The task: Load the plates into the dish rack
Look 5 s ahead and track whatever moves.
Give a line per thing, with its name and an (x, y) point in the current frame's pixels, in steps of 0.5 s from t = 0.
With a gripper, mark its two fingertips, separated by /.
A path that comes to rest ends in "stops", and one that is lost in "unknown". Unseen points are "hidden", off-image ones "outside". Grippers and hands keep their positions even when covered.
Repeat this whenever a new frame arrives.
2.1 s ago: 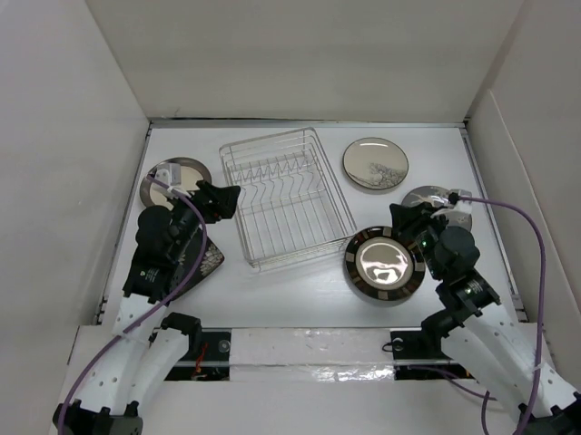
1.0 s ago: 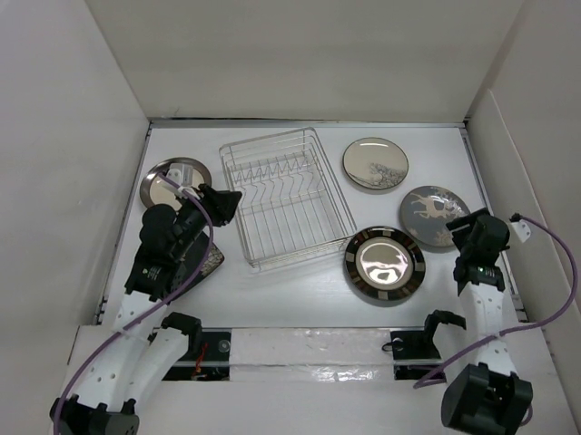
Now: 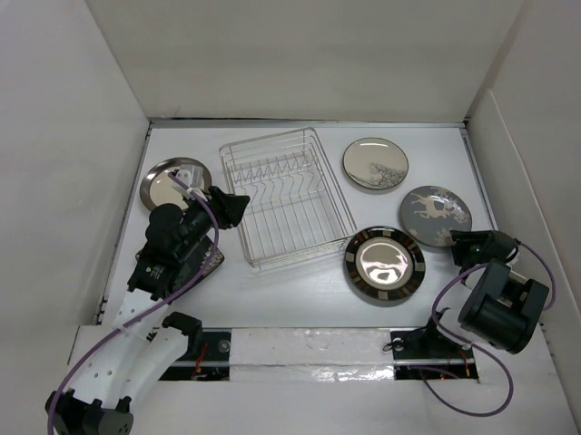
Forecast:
grey plate with deer pattern: (436, 217) (436, 217) (437, 195) (441, 159) (381, 132) (327, 127) (319, 143) (314, 155) stops
robot's right gripper: (452, 231)/(452, 243) (453, 233)/(454, 240) (459, 232)/(459, 232) (470, 195)/(470, 195) (378, 113)/(378, 113) (350, 117)/(350, 117) (338, 133)/(338, 133) (329, 145)/(329, 145) (323, 137)/(344, 136) (409, 158)/(418, 165) (392, 176)/(398, 187)

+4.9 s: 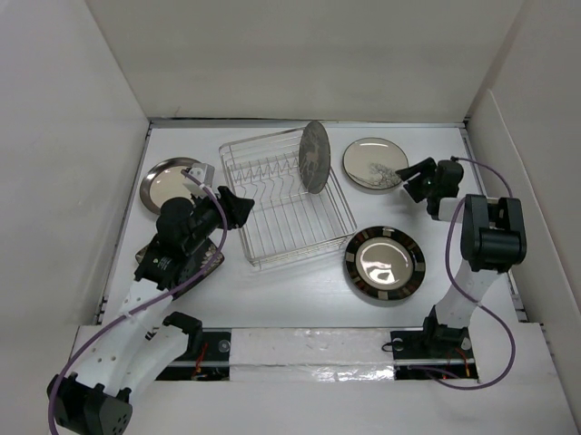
cream plate with tree pattern: (376, 163) (372, 160) (396, 150) (353, 109) (319, 102) (308, 129) (309, 140) (306, 156) stops
robot's right gripper: (397, 172)/(404, 184) (388, 180)/(388, 180) (409, 168)/(409, 168) (399, 105)/(399, 105) (332, 111)/(332, 111) (329, 133)/(329, 133) (326, 145)/(326, 145) (319, 163)/(320, 163) (320, 156)/(336, 157) (352, 235)/(352, 235) (348, 300)/(349, 300)

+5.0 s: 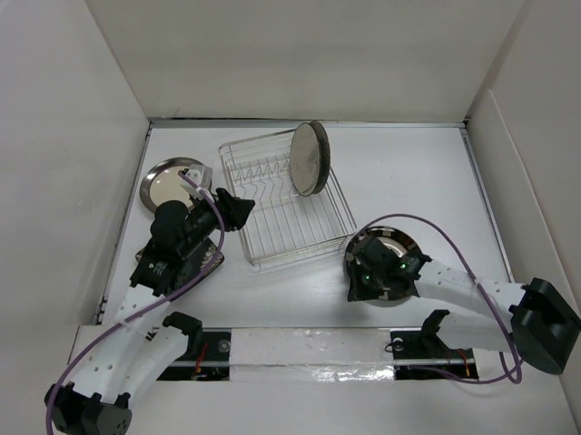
plate with dark striped rim: (385, 263) (395, 248) (415, 221) (418, 216) (418, 216) (416, 210) (403, 121) (291, 120) (298, 136) (299, 148) (294, 160)
robot's right gripper: (348, 300)/(350, 300) (358, 283)/(365, 286) (387, 247)/(393, 251) (434, 226)/(443, 243) (437, 228)/(439, 238) (434, 224)/(434, 224) (427, 136)/(427, 136) (312, 112)/(312, 112) (312, 128)/(312, 128) (311, 138)/(311, 138) (306, 153)/(306, 153)

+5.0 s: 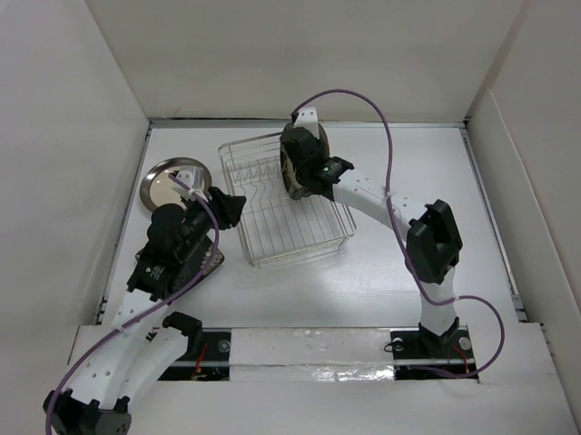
cream plate with metallic rim: (176, 187) (176, 187) (176, 187) (176, 187) (176, 187) (176, 187) (180, 177) (165, 146) (194, 123) (248, 164) (263, 175)
robot's left gripper: (230, 195)/(244, 196) (221, 194)/(235, 192) (178, 193)/(190, 182) (145, 215)/(153, 198) (149, 219)/(156, 201) (157, 211)/(160, 200) (159, 193)/(160, 190) (138, 169)/(140, 166) (164, 138)/(166, 135) (214, 161)/(216, 160) (225, 166)/(226, 165)
robot's right gripper: (306, 153)/(306, 153) (290, 153)/(321, 151) (324, 176)/(325, 176) (350, 184)/(363, 182) (353, 181)/(366, 180) (354, 183)/(366, 182) (352, 184)/(364, 183) (346, 183)/(366, 182) (329, 170)/(351, 167) (294, 169)/(314, 163) (285, 171)/(286, 171)

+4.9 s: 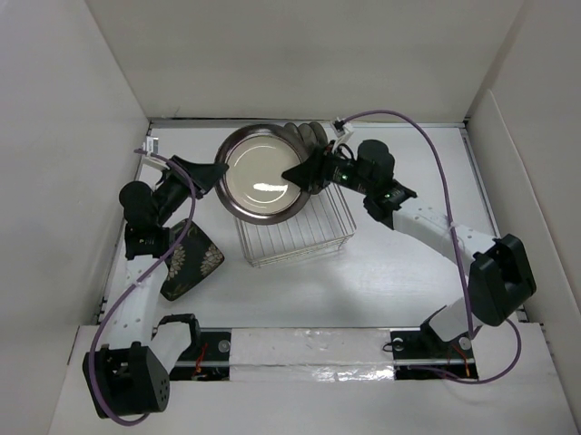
cream plate with metallic rim: (263, 174) (261, 180) (292, 149) (286, 148) (287, 147) (282, 149) (281, 159) (277, 161) stops
robot's left gripper: (225, 164)/(226, 163) (219, 182)/(232, 177) (215, 185)/(237, 183) (229, 192)/(251, 195) (229, 193)/(252, 196) (227, 192)/(249, 194) (226, 192)/(248, 193) (227, 192)/(248, 193) (224, 192)/(239, 190) (197, 195)/(203, 191) (188, 227)/(205, 213)
robot's right gripper: (283, 173)/(294, 168) (285, 176)/(288, 175) (309, 143)/(314, 143) (299, 140)/(303, 139) (302, 139)/(306, 138) (296, 143)/(300, 143) (297, 148)/(301, 148) (291, 161)/(294, 161) (280, 162)/(307, 160) (276, 174)/(276, 174) (302, 208)/(303, 208)

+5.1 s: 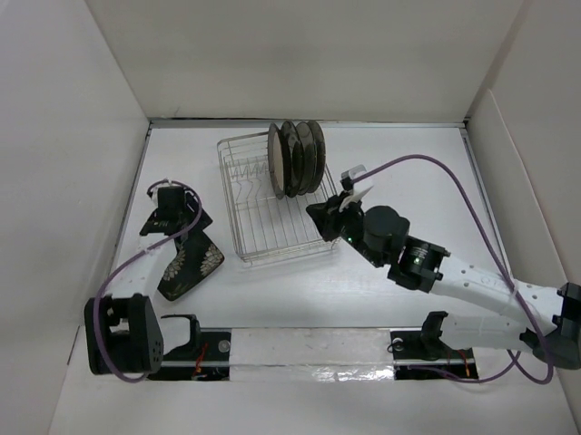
black square floral plate: (180, 259) (180, 259) (181, 256) (182, 251) (182, 251) (184, 246) (188, 225) (187, 221) stops
robot's left gripper: (188, 233)/(206, 220) (186, 233)/(202, 226) (190, 219)/(193, 217) (187, 204)/(190, 203) (183, 221)/(186, 220) (184, 221)/(187, 220) (179, 190)/(181, 189) (148, 195)/(158, 184) (158, 258)/(171, 237) (171, 252)/(179, 236) (171, 242)/(172, 237)
robot's right gripper: (308, 205)/(309, 204) (323, 202)/(325, 201) (322, 203)/(323, 202) (325, 200)/(326, 200) (323, 204)/(325, 203) (324, 203)/(326, 202) (325, 203)/(327, 202) (325, 202)/(327, 201) (340, 195)/(342, 194) stops

